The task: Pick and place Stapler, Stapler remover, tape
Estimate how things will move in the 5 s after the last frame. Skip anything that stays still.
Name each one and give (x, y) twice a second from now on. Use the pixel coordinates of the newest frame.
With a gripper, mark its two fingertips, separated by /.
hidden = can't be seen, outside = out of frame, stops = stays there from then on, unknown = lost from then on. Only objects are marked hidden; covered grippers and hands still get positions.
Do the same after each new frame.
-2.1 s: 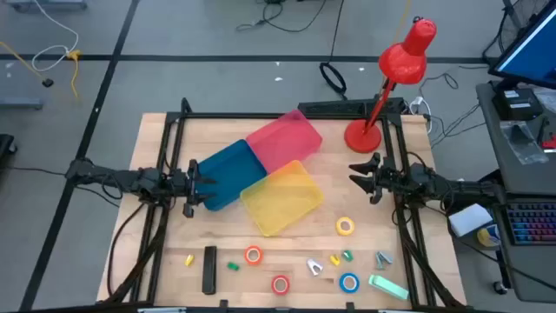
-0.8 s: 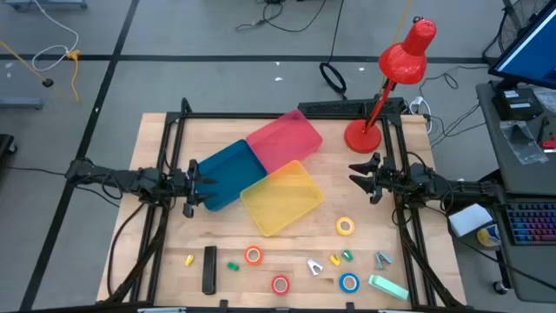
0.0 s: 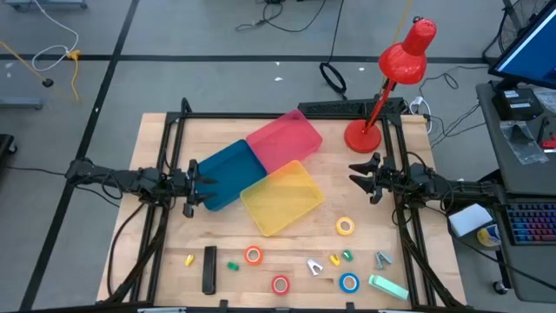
robot's left gripper: (219, 184)/(218, 194) (219, 184)/(218, 194) (219, 182)/(219, 193) (216, 177)/(214, 188) (216, 178)/(215, 189) (217, 178)/(215, 189) (218, 180)/(217, 191) (215, 177)/(214, 187) (213, 175)/(209, 183) stops
robot's right gripper: (347, 176)/(348, 168) (348, 176)/(348, 168) (349, 174)/(348, 168) (353, 170)/(351, 164) (364, 169)/(360, 160) (341, 193)/(340, 183) (367, 213)/(371, 208) (369, 210)/(374, 205) (365, 206)/(369, 200) (363, 205)/(368, 199) (357, 210)/(362, 205)

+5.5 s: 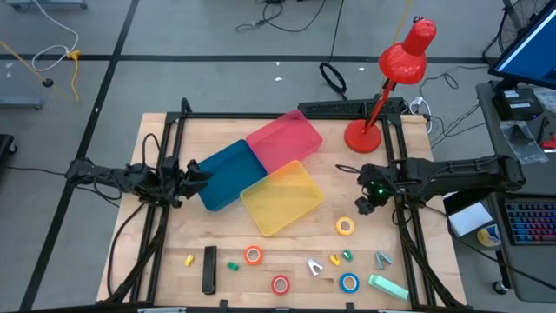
yellow tape roll: (345, 226) (345, 226) (345, 226) (345, 226) (345, 226) (345, 226) hidden hidden hidden hidden (284, 171)
robot's left gripper: (214, 176)/(210, 184) (214, 177)/(210, 184) (215, 177)/(211, 184) (216, 178)/(213, 186) (216, 178)/(213, 186) (216, 178)/(213, 185) (216, 179)/(213, 186) (217, 179)/(214, 186) (216, 179)/(212, 184) (214, 170)/(210, 175) (223, 167)/(221, 174)
robot's right gripper: (358, 213)/(365, 209) (342, 215)/(345, 212) (342, 229)/(346, 224) (348, 227)/(354, 220) (348, 222)/(355, 215) (348, 223)/(355, 216) (348, 225)/(354, 217) (350, 222)/(354, 217) (349, 222)/(351, 221) (309, 193)/(309, 192) (279, 170)/(280, 169)

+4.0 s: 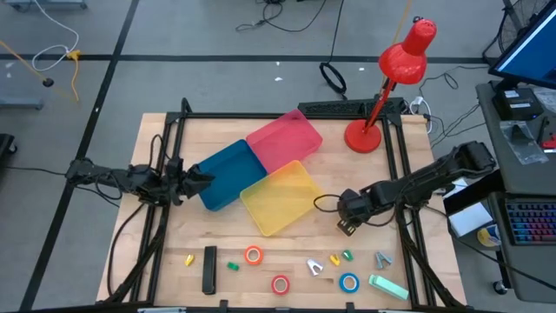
yellow tape roll: hidden hidden (284, 171) (265, 165) (263, 166) (263, 166) (261, 170) (261, 170) (254, 169) (238, 167) hidden
robot's left gripper: (216, 179)/(212, 184) (214, 170)/(210, 175) (223, 167)/(221, 174) (250, 171)/(251, 180) (262, 171)/(264, 181) (261, 169)/(264, 178) (263, 169)/(265, 178) (266, 174)/(267, 179) (264, 181)/(264, 183) (234, 169)/(235, 170) (216, 181)/(218, 182)
robot's right gripper: (349, 222)/(351, 221) (309, 193)/(309, 192) (279, 170)/(280, 169) (261, 161)/(261, 160) (261, 162)/(261, 162) (261, 167)/(261, 166) (260, 168)/(261, 167) (260, 166)/(261, 165) (263, 179)/(263, 176) stops

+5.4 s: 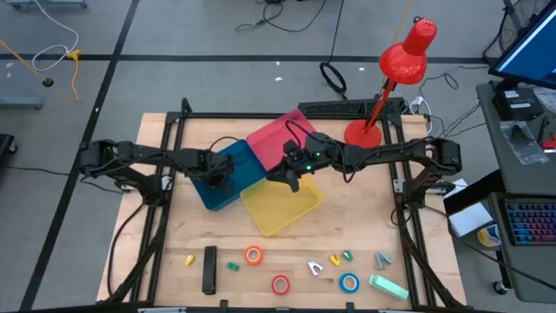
robot's left gripper: (214, 182)/(217, 183) (215, 178)/(220, 180) (216, 171)/(221, 173) (236, 192)/(239, 197) (239, 205)/(241, 211) (240, 217)/(241, 223) (251, 232)/(253, 238) (263, 254)/(264, 256) (254, 257)/(254, 257) (253, 253)/(254, 253) (246, 248)/(253, 252)
robot's right gripper: (266, 177)/(266, 174) (266, 177)/(266, 174) (266, 178)/(267, 175) (269, 175)/(269, 172) (290, 155)/(290, 151) (327, 156)/(329, 151) (351, 165)/(353, 161) (365, 166)/(366, 161) stops

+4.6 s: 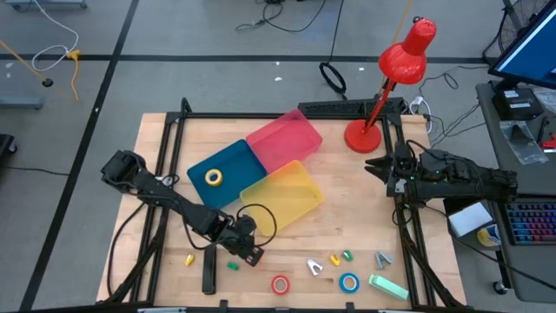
orange tape roll: hidden hidden hidden (255, 257) (251, 260) (247, 262) (254, 210) (258, 178) hidden hidden (226, 166)
robot's left gripper: (252, 252)/(253, 253) (246, 246)/(254, 251) (245, 243)/(254, 249) (246, 248)/(254, 253) (244, 250)/(251, 254) (243, 256)/(244, 257) (256, 204)/(257, 205) (243, 162)/(245, 163) (225, 161)/(226, 162) (223, 161)/(224, 162) (220, 161)/(222, 163)

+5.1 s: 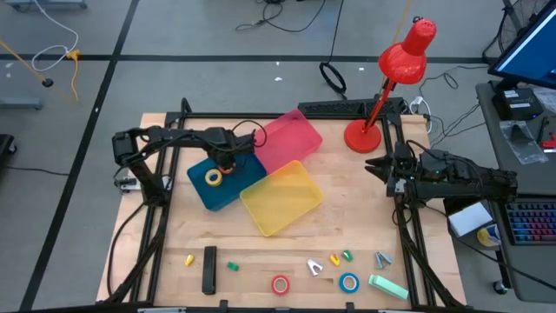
robot's left gripper: (220, 161)/(222, 163) (222, 161)/(225, 164) (223, 162)/(226, 165) (221, 163)/(224, 166) (217, 160)/(225, 169) (226, 163)/(235, 172) (255, 196)/(263, 206) (278, 232)/(283, 243) (276, 273)/(283, 283) (272, 282)/(280, 292) (276, 282)/(283, 294)

